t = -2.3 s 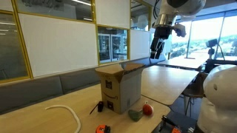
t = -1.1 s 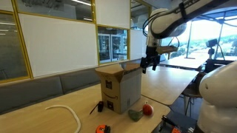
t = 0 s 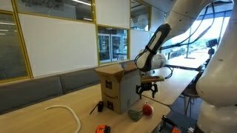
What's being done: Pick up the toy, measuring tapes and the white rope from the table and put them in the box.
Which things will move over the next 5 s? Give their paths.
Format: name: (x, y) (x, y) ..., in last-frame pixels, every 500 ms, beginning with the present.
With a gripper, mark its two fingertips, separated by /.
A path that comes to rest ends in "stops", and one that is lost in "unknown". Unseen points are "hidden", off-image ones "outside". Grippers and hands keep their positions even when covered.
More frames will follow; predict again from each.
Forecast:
red and green plush radish toy: (142, 112) (142, 112) (142, 112) (142, 112) (142, 112) (141, 111) (145, 100) (144, 84) (142, 64) (133, 50) (124, 51)
gripper: (153, 97)/(141, 99) (153, 104)/(141, 103) (152, 108)/(141, 103) (152, 112)/(142, 107) (151, 114)/(144, 110) (149, 110)/(146, 109) (153, 100)/(151, 99) (148, 81)/(146, 80) (149, 59)/(147, 58) (140, 41)/(138, 40) (130, 43)/(128, 42)

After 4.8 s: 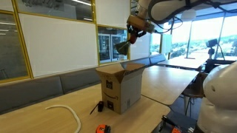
red and green plush radish toy: (126, 45) (122, 60) (122, 70) (122, 74) (123, 75) (124, 75) hidden hidden hidden hidden hidden
gripper: (133, 39)/(131, 38) (128, 54)/(126, 54) (127, 68)/(125, 67) (125, 71)/(124, 71) (127, 74)/(124, 73) (131, 74)/(123, 74) (134, 68)/(124, 68) (140, 50)/(128, 51) (139, 48)/(125, 49) (130, 66)/(116, 68) (123, 85)/(108, 85)

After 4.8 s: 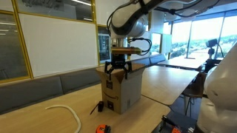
gripper: (126, 78)/(111, 80) (121, 94)/(107, 94) (117, 108)/(103, 106) (111, 118)/(96, 116) (111, 126)/(95, 125) (110, 129)/(95, 129) (111, 127)/(97, 126) (111, 129)/(96, 129) (110, 132)/(96, 131) outside outside

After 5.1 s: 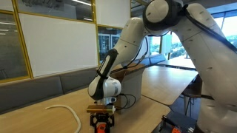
orange measuring tape: (103, 129) (103, 120) (103, 102) (107, 77) (113, 52) (118, 49) (121, 59) (123, 64) hidden hidden hidden
gripper: (109, 132)/(96, 132) (110, 124)/(98, 123) (109, 104)/(96, 104) (112, 79)/(99, 79) (120, 50)/(107, 49) (126, 44)/(115, 43) (128, 58)/(119, 57) (126, 72)/(118, 71) (129, 82)/(120, 81) (129, 77)/(120, 76) (128, 59)/(118, 58)

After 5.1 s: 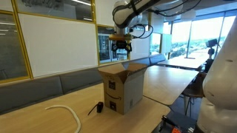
gripper: (128, 56)/(117, 56) (115, 47)/(100, 47) (98, 66)/(82, 66) (100, 86)/(86, 86) (103, 94)/(91, 92) (105, 93)/(94, 92) (102, 97)/(92, 97) (98, 100)/(87, 101) (101, 105)/(91, 107) (102, 102)/(92, 103) (105, 102)/(95, 103)

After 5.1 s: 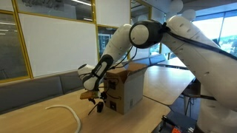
black measuring tape with strap: (99, 108) (99, 107) (100, 107) (95, 96) (91, 81) (92, 61) (114, 51) (125, 62) (124, 70) (123, 77) hidden
gripper: (105, 102)/(95, 103) (105, 106)/(98, 107) (103, 107)/(98, 108) (99, 99)/(95, 99) (92, 82)/(87, 82) (95, 60)/(90, 60) (120, 49)/(116, 48) (129, 63)/(125, 62) (127, 78)/(123, 77) (129, 81)/(121, 80) (128, 73)/(118, 72)

